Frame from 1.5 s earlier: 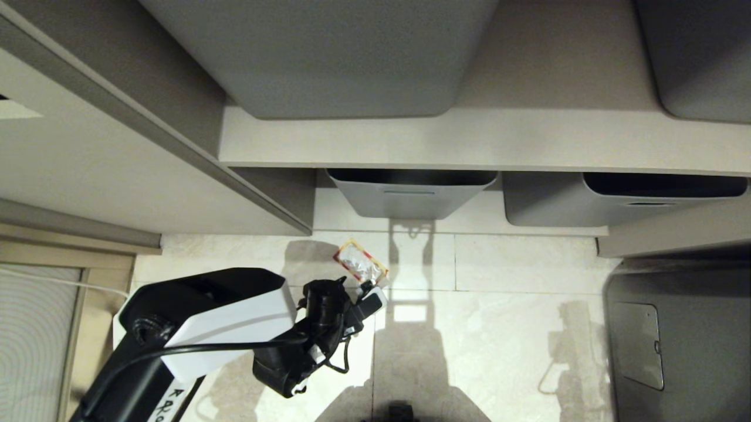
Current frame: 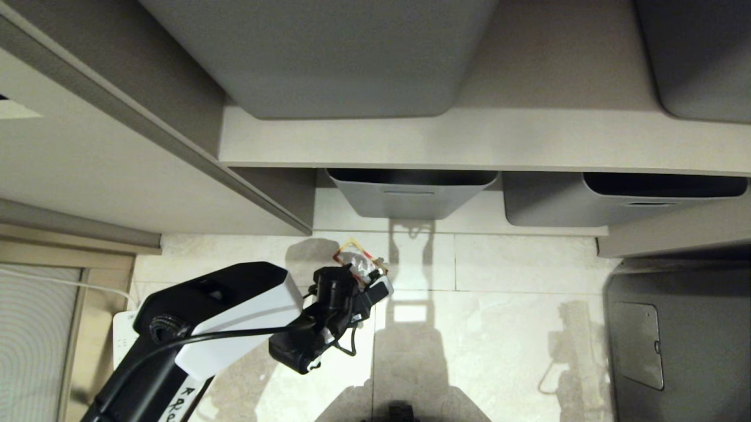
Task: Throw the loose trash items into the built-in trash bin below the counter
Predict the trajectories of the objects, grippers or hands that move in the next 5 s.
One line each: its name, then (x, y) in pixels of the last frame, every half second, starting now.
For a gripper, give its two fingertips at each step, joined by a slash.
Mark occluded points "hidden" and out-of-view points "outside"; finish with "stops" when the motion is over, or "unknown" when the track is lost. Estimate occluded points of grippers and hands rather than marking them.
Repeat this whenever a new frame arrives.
clear plastic wrapper with orange edges: (361, 263) (361, 263) (361, 263) (361, 263) (360, 262) (376, 261) (384, 261) stops
robot's left gripper: (356, 267)/(375, 304) (355, 264)/(372, 300) (358, 260)/(374, 296) (359, 257)/(375, 293) (359, 259)/(373, 290) (366, 273)/(367, 275) (365, 276)/(366, 277) (377, 278)/(377, 279) (380, 268)/(386, 285) (375, 265)/(386, 297) (379, 254)/(387, 292)

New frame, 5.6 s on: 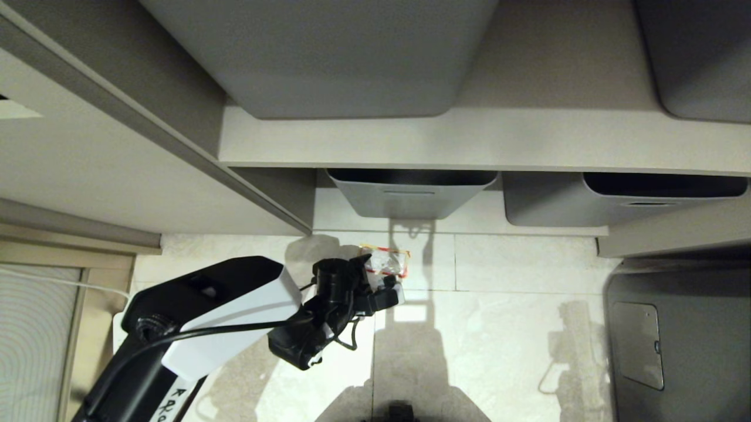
robot's left gripper: (376, 257)/(385, 297) (378, 253)/(386, 294) (384, 257)/(387, 298) (394, 260)/(394, 300) (390, 264)/(388, 304) (388, 258)/(383, 295) (388, 264)/(382, 300) (387, 259)/(381, 295) (381, 245)/(376, 280) (381, 234)/(378, 269) (377, 255)/(377, 294)

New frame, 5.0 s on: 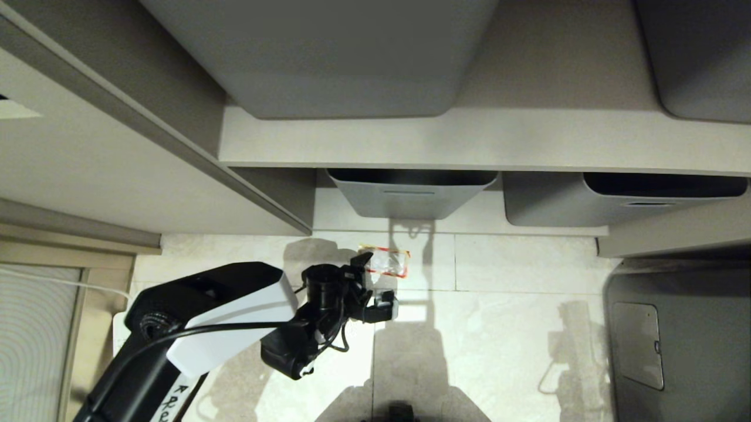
clear plastic wrapper with orange edges: (384, 261) (384, 261) (383, 255) (383, 246) (383, 236) stops
grey plastic bin: (411, 190) (411, 190) (413, 183) (415, 173) (419, 161) stops
robot's left gripper: (377, 255)/(377, 294) (377, 254)/(377, 292) (378, 252)/(378, 291) (378, 251)/(378, 291) (378, 249)/(378, 288) (386, 231)/(386, 270) (386, 240)/(383, 277) (387, 236)/(384, 272) (385, 232)/(382, 268) (378, 226)/(377, 262) (372, 223)/(371, 260)

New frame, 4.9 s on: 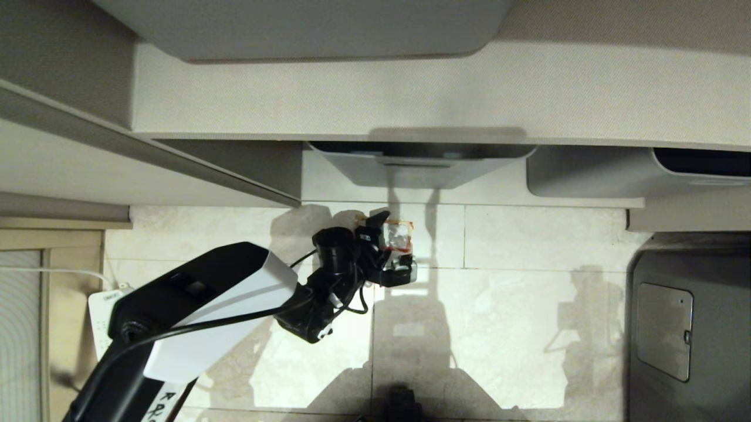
clear plastic wrapper with orange edges: (383, 236) (383, 236) (381, 230) (380, 225) (379, 219) (373, 217) stops
robot's left gripper: (372, 223)/(371, 260) (372, 223)/(372, 260) (374, 229)/(373, 258) (372, 237)/(372, 254) (371, 226)/(372, 238) (373, 233)/(373, 234) (377, 245)/(377, 246) (376, 244)/(376, 245) (372, 237)/(376, 255) (366, 233)/(369, 266) (367, 232)/(368, 270)

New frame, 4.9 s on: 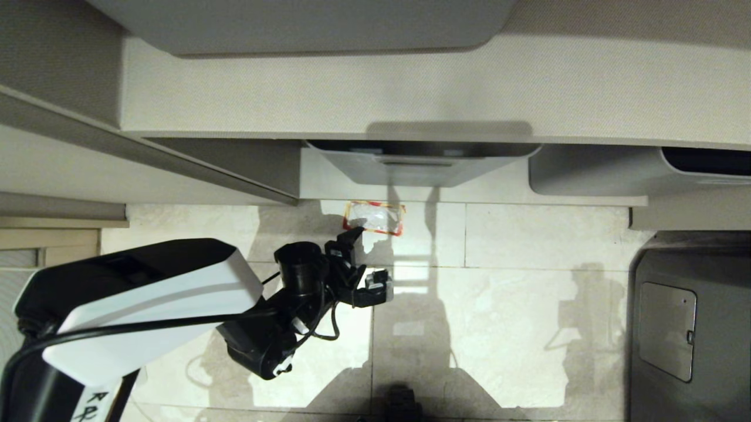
robot's left gripper: (367, 232)/(368, 270) (362, 228)/(361, 266) (364, 220)/(362, 257) (361, 210)/(359, 246) (360, 206)/(358, 241) (360, 201)/(359, 236) (360, 203)/(358, 236) (358, 200)/(358, 234) (359, 197)/(358, 232) (358, 208)/(357, 226) (356, 212)/(356, 228)

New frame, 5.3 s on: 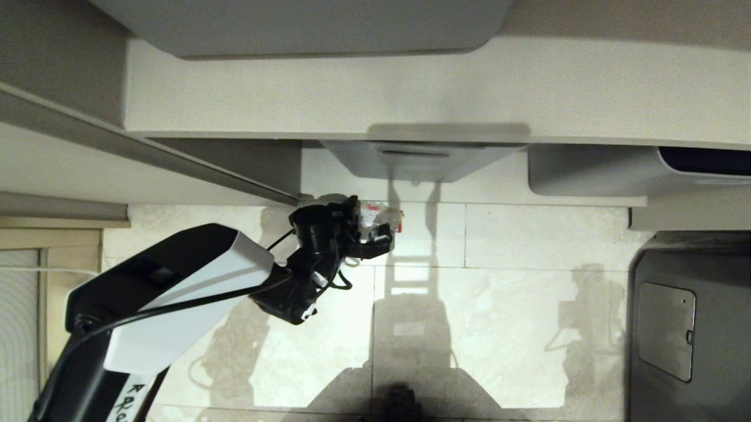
clear plastic wrapper with orange edges: (372, 218) (366, 216) (365, 219) (349, 220) (329, 217) (335, 226) (349, 238) (358, 245) (364, 247) (372, 254) (380, 264)
grey plastic bin: (419, 152) (419, 152) (419, 152) (419, 152) (419, 152) (419, 152) (419, 152) (418, 156) (414, 170) (410, 188) (407, 198)
robot's left gripper: (351, 215)/(351, 233) (342, 224)/(342, 226) (343, 229)/(344, 231) (321, 238)/(322, 239) (287, 235)/(288, 236) (282, 247)/(283, 249) (309, 264)/(309, 265) (316, 269)/(317, 271) (321, 271)/(322, 273) (326, 273)/(327, 275) (343, 293)/(344, 295)

